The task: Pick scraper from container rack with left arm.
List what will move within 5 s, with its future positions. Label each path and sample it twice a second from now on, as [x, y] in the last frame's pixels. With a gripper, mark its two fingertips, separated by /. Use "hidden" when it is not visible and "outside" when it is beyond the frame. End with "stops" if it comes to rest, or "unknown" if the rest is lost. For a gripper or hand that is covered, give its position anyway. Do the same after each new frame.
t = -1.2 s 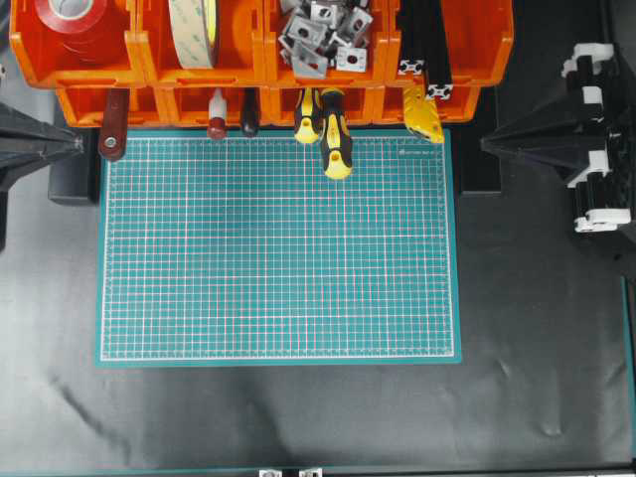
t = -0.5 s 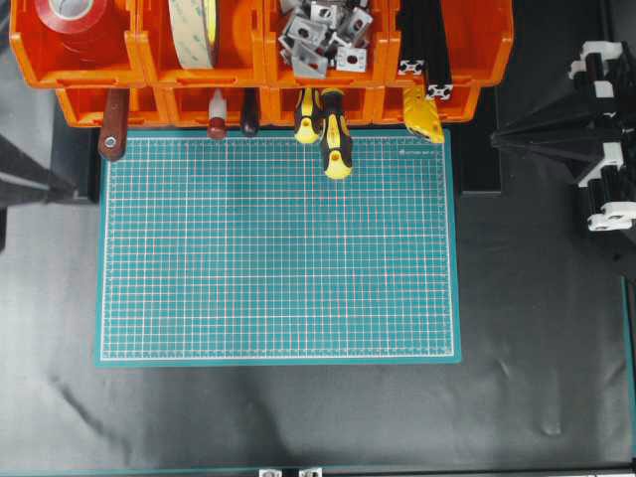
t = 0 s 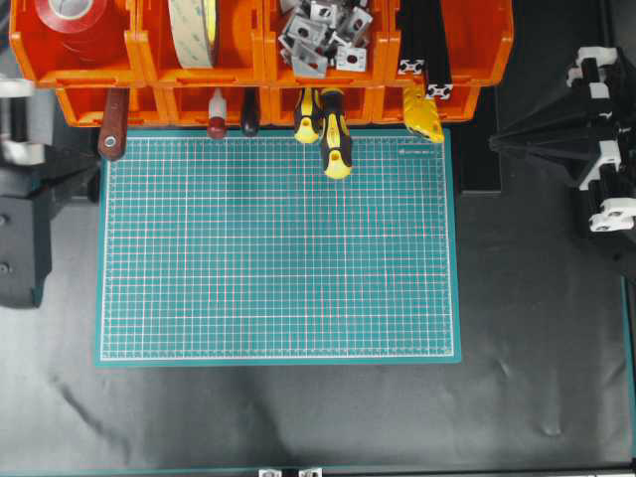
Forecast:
scraper with wooden handle: [117, 87] [117, 87] [117, 87] [117, 87] [117, 87] [117, 92] [113, 145] [155, 250] [255, 247] [300, 214] [307, 221]
robot's left gripper: [94, 157]/[95, 164] [103, 160]/[104, 166] [111, 125]/[122, 193] [117, 98]/[129, 171] [121, 115]/[126, 155] [115, 119]/[120, 150] [76, 162]/[80, 187] [90, 292]/[90, 316] [245, 273]/[238, 290] [301, 235]/[291, 250] [306, 237]/[296, 254]
robot's right gripper: [514, 125]/[513, 114] [516, 127]/[514, 116] [521, 126]/[519, 115] [527, 128]/[525, 116] [532, 127]/[531, 116] [537, 125]/[535, 113] [538, 123]/[536, 111] [553, 109]/[552, 97] stops

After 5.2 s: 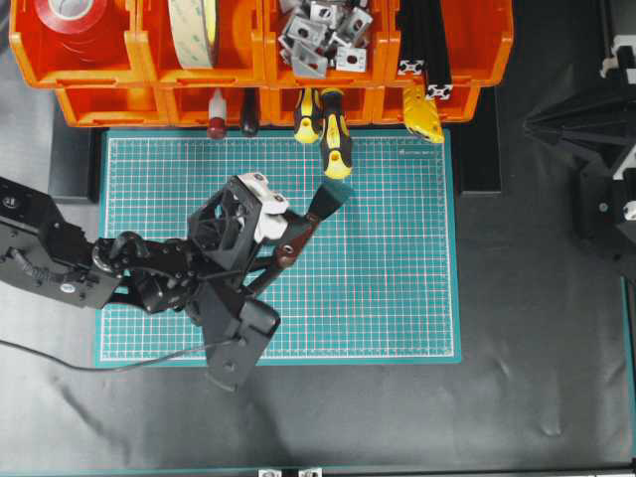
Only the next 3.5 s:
scraper with wooden handle: [310, 224] [304, 225] [281, 233] [271, 234] stops
robot's left gripper: [314, 218]/[289, 266] [275, 209]/[281, 281] [225, 216]/[252, 281] [169, 224]/[176, 304] outside outside outside outside
robot's right gripper: [551, 106]/[550, 95] [548, 109]/[547, 98] [548, 110]/[546, 99] [555, 108]/[554, 97] [573, 101]/[572, 90] stops

